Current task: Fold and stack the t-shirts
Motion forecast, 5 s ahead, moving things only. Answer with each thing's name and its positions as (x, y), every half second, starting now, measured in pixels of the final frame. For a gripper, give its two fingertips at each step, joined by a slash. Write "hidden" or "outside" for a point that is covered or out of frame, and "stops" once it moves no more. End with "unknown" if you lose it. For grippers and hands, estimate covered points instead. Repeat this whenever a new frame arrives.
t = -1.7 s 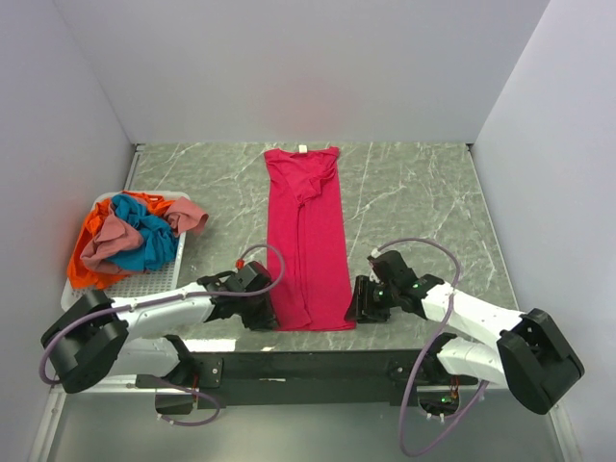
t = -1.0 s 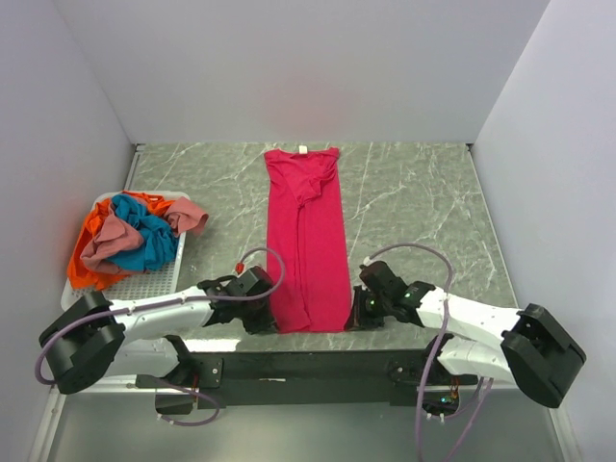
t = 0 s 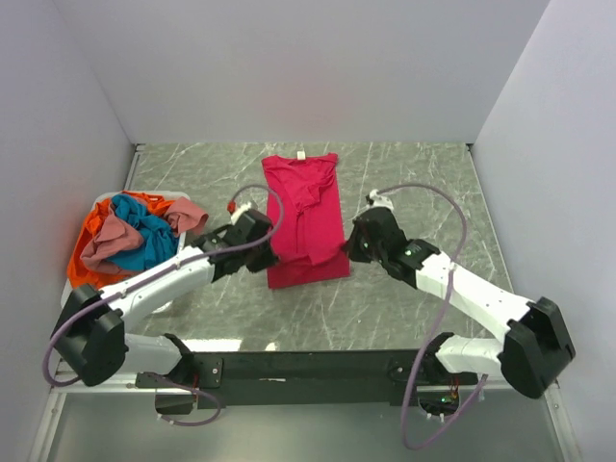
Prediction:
robot's left gripper: (278, 260)/(278, 260) (276, 216)/(276, 216) (274, 214)/(274, 214) (269, 209)/(279, 205) (248, 225)/(275, 212) (229, 260)/(256, 244) (225, 263)/(251, 247) (234, 264)/(260, 249) (256, 264)/(271, 256) (266, 257)/(267, 257) (267, 257)/(267, 257)
robot's right gripper: (344, 248)/(344, 248) (337, 212)/(337, 212) (335, 207)/(335, 207) (330, 201)/(335, 202) (315, 211)/(332, 213) (284, 226)/(301, 225) (276, 201)/(294, 201) (290, 197)/(309, 198) (336, 245)/(354, 251) (336, 250)/(349, 254) (339, 256)/(346, 258)

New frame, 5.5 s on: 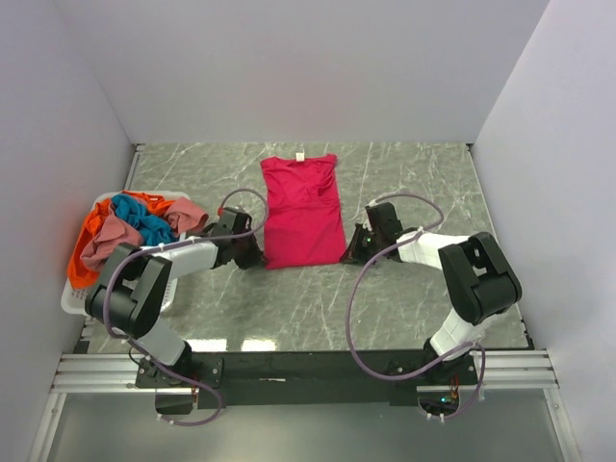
crimson t-shirt: (303, 213) (302, 251) (302, 239) (303, 222) (303, 213) (302, 208) (302, 208) (302, 209) (304, 208) (312, 203) (328, 197)
robot's left gripper: (266, 261)/(266, 261) (262, 301)/(262, 301) (261, 268)/(261, 268) (255, 212)/(255, 212) (257, 185)/(257, 185) (260, 182)/(260, 182) (248, 186)/(273, 173) (238, 205)/(263, 191) (231, 230)/(257, 215) (223, 234)/(250, 218) (218, 235)/(245, 219)
robot's right gripper: (341, 261)/(341, 261) (346, 304)/(346, 304) (348, 259)/(348, 259) (350, 216)/(350, 216) (345, 182)/(345, 182) (338, 177)/(338, 177) (331, 169)/(348, 177) (332, 199)/(348, 205) (330, 211)/(343, 214) (336, 213)/(336, 213) (363, 182)/(363, 182)

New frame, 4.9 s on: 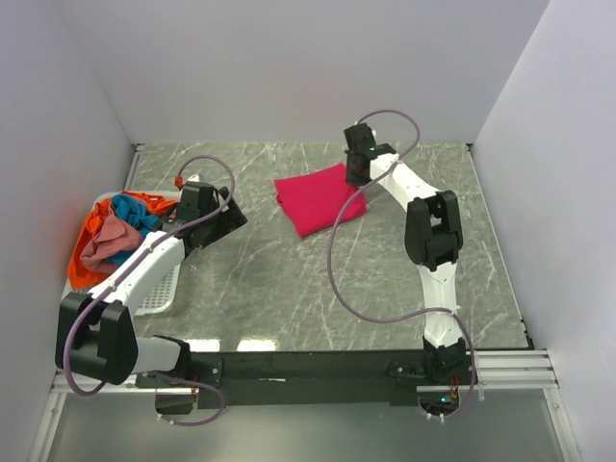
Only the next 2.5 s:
crimson t-shirt: (320, 199) (383, 184) (425, 177) stops
robot's left gripper: (218, 235)/(245, 219) (224, 221)/(250, 204) (228, 210)/(254, 193) (223, 209)/(250, 191) (204, 211)/(231, 191) (196, 227)/(223, 207)
robot's right gripper: (355, 185)/(355, 185) (418, 178)/(418, 178) (458, 177)/(458, 177) (458, 176)/(465, 178) (449, 162)/(470, 172) (407, 219)/(428, 228)

